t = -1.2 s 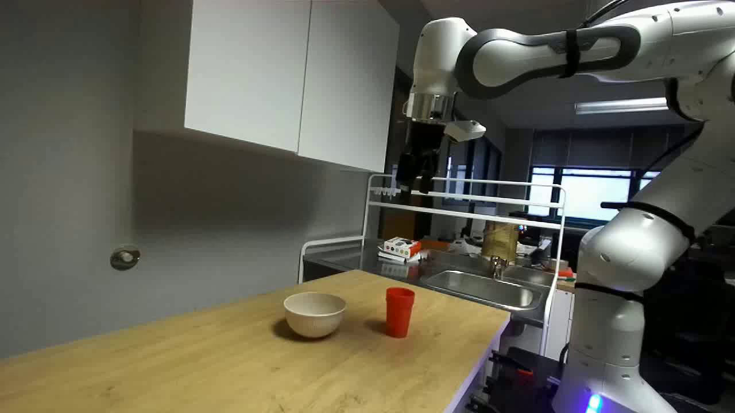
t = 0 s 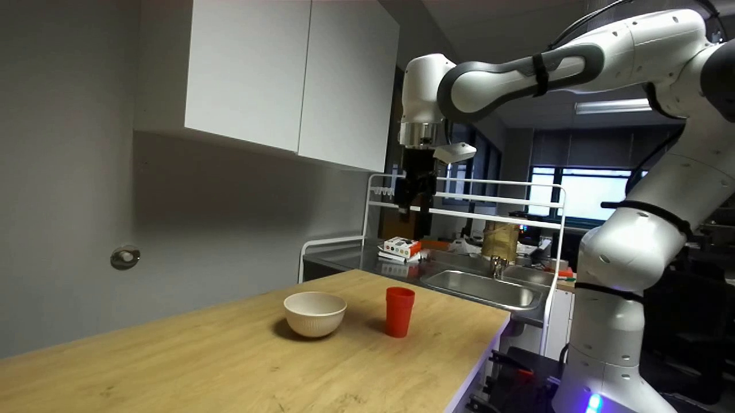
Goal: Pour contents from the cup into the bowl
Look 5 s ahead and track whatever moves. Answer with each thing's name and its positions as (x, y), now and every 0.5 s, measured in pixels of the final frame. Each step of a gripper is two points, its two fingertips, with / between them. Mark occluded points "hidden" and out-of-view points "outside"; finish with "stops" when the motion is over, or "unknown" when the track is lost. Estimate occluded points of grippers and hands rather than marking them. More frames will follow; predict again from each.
red plastic cup: (399, 312) (399, 312) (399, 312) (399, 312) (398, 310) (389, 297) (376, 261) (366, 239) (354, 233) (350, 236) (352, 241)
gripper: (423, 212)/(405, 221) (419, 247)/(399, 254) (419, 277)/(397, 279) (421, 294)/(400, 294) (415, 300)/(407, 300) (403, 286)/(402, 286) (388, 246)/(387, 247) (376, 221)/(375, 222) (361, 212)/(360, 213) (351, 223)/(351, 225) (354, 226)/(354, 228)

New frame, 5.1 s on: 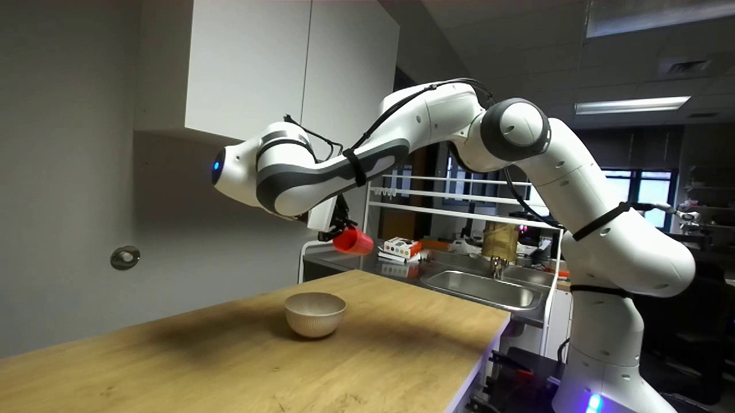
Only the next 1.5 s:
red plastic cup: (353, 242) (340, 227) (336, 234) (331, 237)
gripper: (353, 224)/(353, 225) (339, 209)/(339, 211) (333, 214)/(333, 216) (333, 221)/(333, 223)

